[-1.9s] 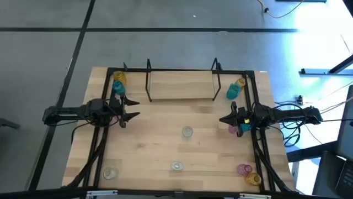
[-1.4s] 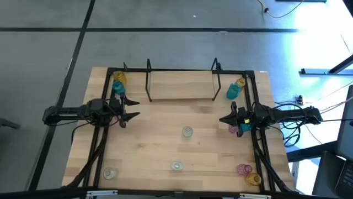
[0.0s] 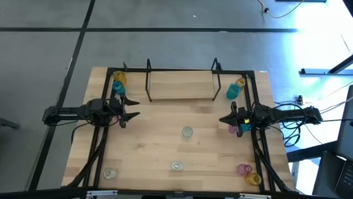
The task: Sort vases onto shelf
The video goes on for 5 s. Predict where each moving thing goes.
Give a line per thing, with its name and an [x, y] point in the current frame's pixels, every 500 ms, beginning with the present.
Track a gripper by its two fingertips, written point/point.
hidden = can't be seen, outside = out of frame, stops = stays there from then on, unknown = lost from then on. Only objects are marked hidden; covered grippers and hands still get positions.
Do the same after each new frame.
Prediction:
robot's left gripper: [140, 104]/[140, 113] [138, 98]/[139, 106] [135, 94]/[136, 103] [135, 94]/[136, 102] [139, 94]/[139, 103] [150, 97]/[151, 107] stops
robot's right gripper: [219, 121]/[219, 121] [219, 120]/[219, 120] [221, 112]/[221, 112] [222, 106]/[222, 106] [220, 106]/[221, 104] [207, 113]/[207, 107] [190, 121]/[190, 116] [189, 136]/[188, 130] [189, 136]/[188, 130] [189, 134]/[188, 129] [189, 132]/[188, 129]

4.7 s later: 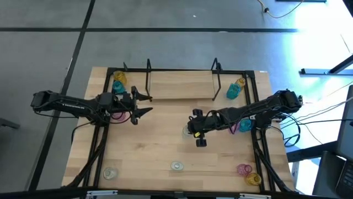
robot's right gripper: [189, 133]/[188, 128] [189, 132]/[188, 130] [188, 129]/[188, 129] [191, 125]/[191, 125] [193, 124]/[193, 124] [191, 128]/[191, 126] [192, 130]/[192, 121] [191, 134]/[192, 125] [191, 134]/[191, 125] [190, 131]/[190, 128] [192, 128]/[192, 124]

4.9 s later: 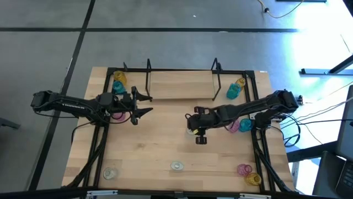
clear glass vase: [191, 132] [196, 112] [201, 94] [204, 88] [204, 87] [206, 80] [207, 73] stops
robot's left gripper: [153, 98]/[153, 108] [153, 98]/[153, 108] [153, 97]/[154, 106] [151, 95]/[154, 103] [148, 89]/[152, 96] [151, 93]/[154, 100] stops
robot's right gripper: [191, 130]/[191, 126] [198, 113]/[198, 109] [203, 90]/[205, 86] [204, 87]/[206, 84] [204, 87]/[206, 84] [209, 76]/[211, 73] [209, 66]/[212, 63] [207, 68]/[209, 66] [207, 69]/[210, 67] [206, 69]/[211, 65] [199, 77]/[202, 71]

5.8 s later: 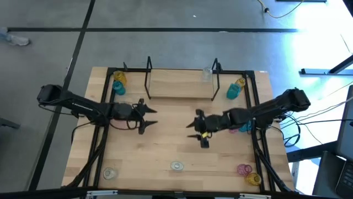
small clear glass vase: [177, 166] [177, 166] [177, 166] [177, 166] [177, 165] [178, 162] [182, 156] [186, 149] [189, 139] [191, 122] [193, 106]
robot's left gripper: [158, 113]/[158, 122] [159, 131]/[159, 141] [161, 135]/[160, 144] stops
robot's right gripper: [187, 137]/[186, 129] [183, 152]/[182, 144] [179, 168]/[176, 157] [175, 171]/[174, 160] [176, 169]/[175, 158] [175, 166]/[175, 161] [177, 163]/[176, 159] [182, 154]/[182, 150] [190, 136]/[191, 132] [192, 117]/[193, 113] [193, 103]/[194, 99]

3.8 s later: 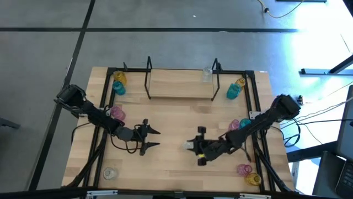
small clear glass vase: [189, 145] [190, 129] [192, 112] [191, 114] [186, 127] stops
robot's left gripper: [161, 134]/[160, 143] [161, 133]/[161, 143] [161, 133]/[161, 143] [161, 132]/[161, 141] [162, 131]/[162, 140] [163, 130]/[163, 139] [176, 125]/[176, 134] [187, 122]/[187, 131] [187, 122]/[187, 131] [187, 123]/[187, 129] [187, 124]/[187, 128]
robot's right gripper: [187, 146]/[188, 141] [193, 123]/[194, 118] [193, 107]/[193, 103] [188, 117]/[188, 113] [185, 128]/[184, 124] [186, 130]/[185, 122] [197, 137]/[196, 127] [202, 146]/[201, 136] stops

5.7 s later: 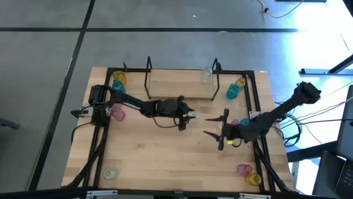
small clear glass vase: [192, 115] [198, 93] [202, 84] [205, 83] stops
robot's left gripper: [195, 111]/[196, 116] [200, 86]/[201, 91] [205, 81]/[206, 85] [208, 80]/[209, 84] [208, 78]/[209, 82] [208, 78]/[209, 83] [207, 77]/[209, 83] [207, 76]/[209, 82] [207, 81]/[209, 88] [206, 80]/[208, 87] [195, 84]/[196, 91]
robot's right gripper: [204, 130]/[206, 119] [210, 106]/[214, 96] [206, 98]/[210, 88] [206, 99]/[209, 89] [206, 99]/[209, 89] stops

